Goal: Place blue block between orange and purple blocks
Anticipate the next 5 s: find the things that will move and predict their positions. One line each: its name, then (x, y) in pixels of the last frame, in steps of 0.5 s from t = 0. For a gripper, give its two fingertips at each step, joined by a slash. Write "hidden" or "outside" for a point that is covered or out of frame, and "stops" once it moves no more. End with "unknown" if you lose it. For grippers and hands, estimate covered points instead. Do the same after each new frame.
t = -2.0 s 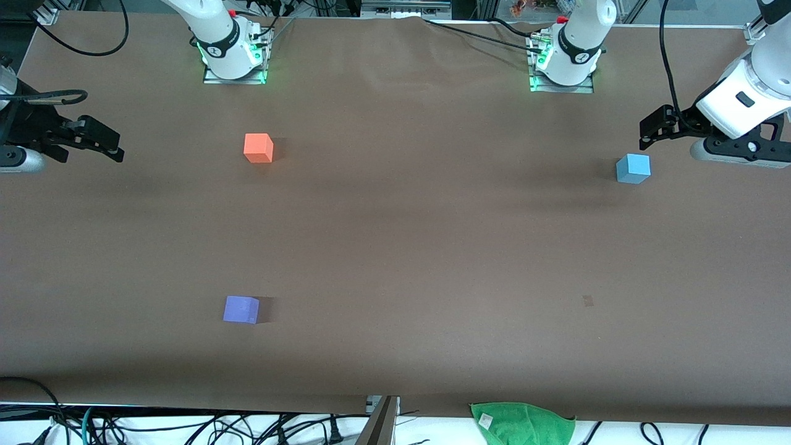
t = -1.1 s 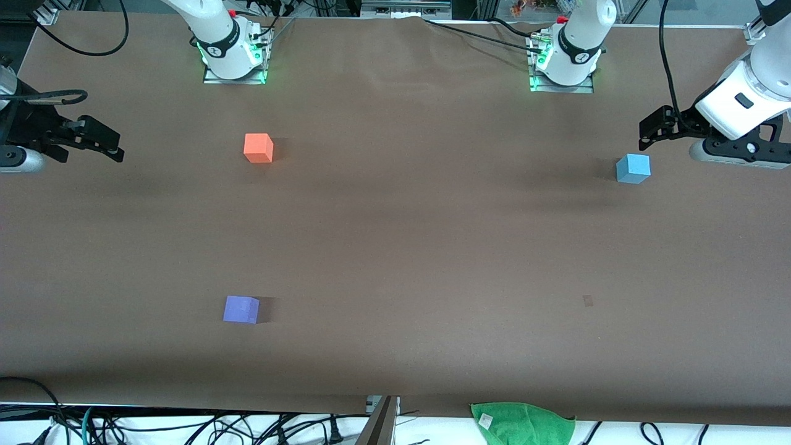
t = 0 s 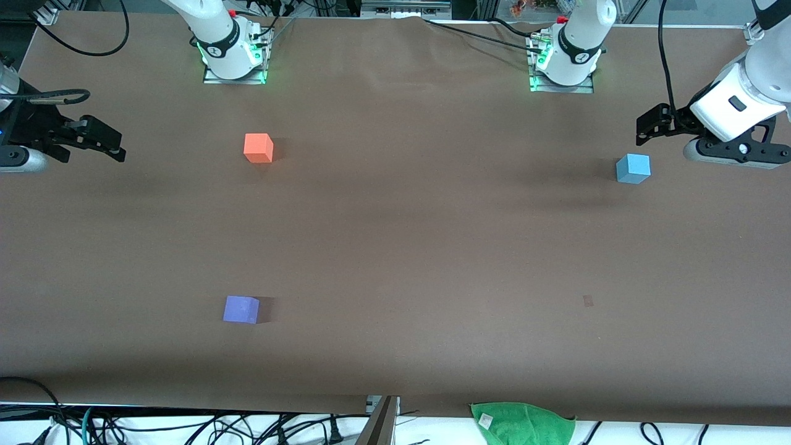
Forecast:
light blue block: (633, 168) (633, 168) (633, 168) (633, 168) (633, 168) (633, 168) (634, 170) (637, 171) (658, 173) (587, 194) (488, 204)
robot's left gripper: (639, 141)/(688, 147) (634, 127)/(680, 131) (628, 140)/(671, 143) (633, 156)/(670, 160) (625, 171)/(657, 176) (620, 174)/(650, 179) (623, 173)/(645, 176) (626, 174)/(645, 177) (644, 175)/(666, 179) (575, 194)/(599, 200) (470, 193)/(492, 200)
robot's right gripper: (70, 158)/(121, 157) (70, 158)/(121, 158) (79, 160)/(128, 160) (87, 151)/(136, 150) (77, 150)/(127, 150) (75, 155)/(125, 155) (68, 155)/(118, 156) (66, 155)/(116, 156) stops

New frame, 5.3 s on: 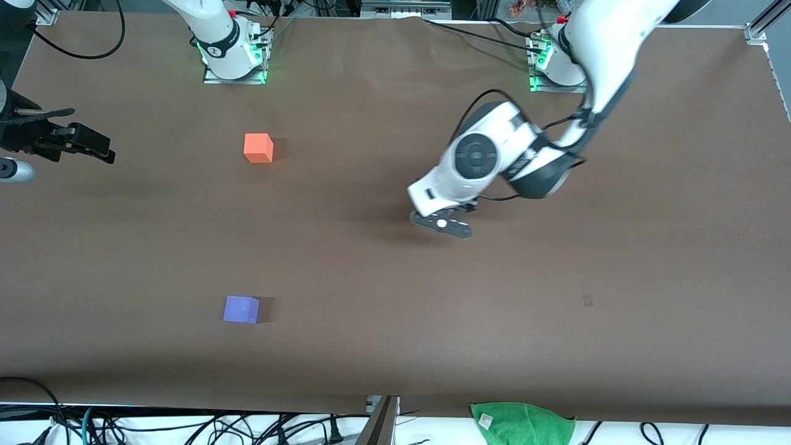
light blue block: (426, 210) hidden hidden hidden (394, 210) stops
robot's left gripper: (429, 199)/(450, 205) (388, 203)/(407, 208) (381, 210)/(402, 215) (384, 218)/(417, 225) (432, 209)/(471, 211) (528, 204)/(573, 205) (569, 160)/(618, 165) (612, 143)/(659, 155) (641, 148)/(690, 158) (660, 145)/(710, 153) (657, 145)/(708, 153)
robot's right gripper: (61, 157)/(111, 159) (61, 158)/(110, 160) (61, 158)/(110, 160) (61, 158)/(110, 160) (59, 160)/(109, 162) (69, 171)/(118, 172) (109, 188)/(155, 188) (202, 208)/(244, 204) (330, 219)/(366, 221) (366, 210)/(400, 211) (375, 213)/(408, 211)

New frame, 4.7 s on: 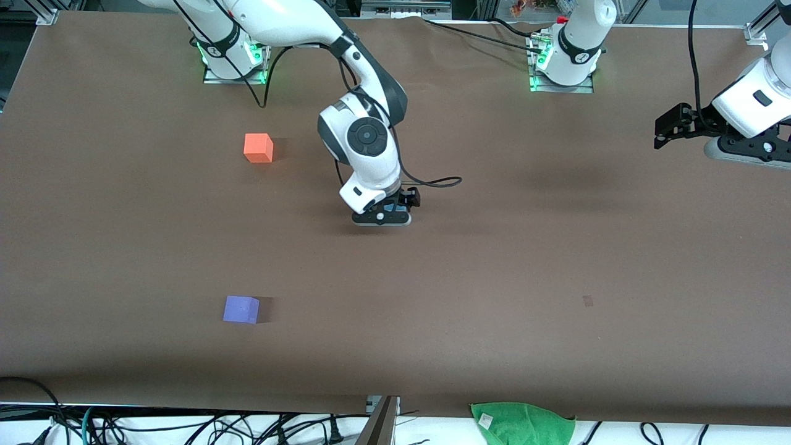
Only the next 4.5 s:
light blue block: (394, 210) (394, 210) (394, 210) (370, 218) (285, 241) (255, 234) (251, 226) stops
robot's right gripper: (373, 209)/(407, 209) (376, 213)/(409, 211) (379, 214)/(410, 212) (370, 221)/(390, 220) (265, 246)/(288, 243) (240, 239)/(261, 239) (241, 230)/(260, 230) (231, 233)/(263, 233) (204, 213)/(240, 212) (125, 162)/(169, 159)

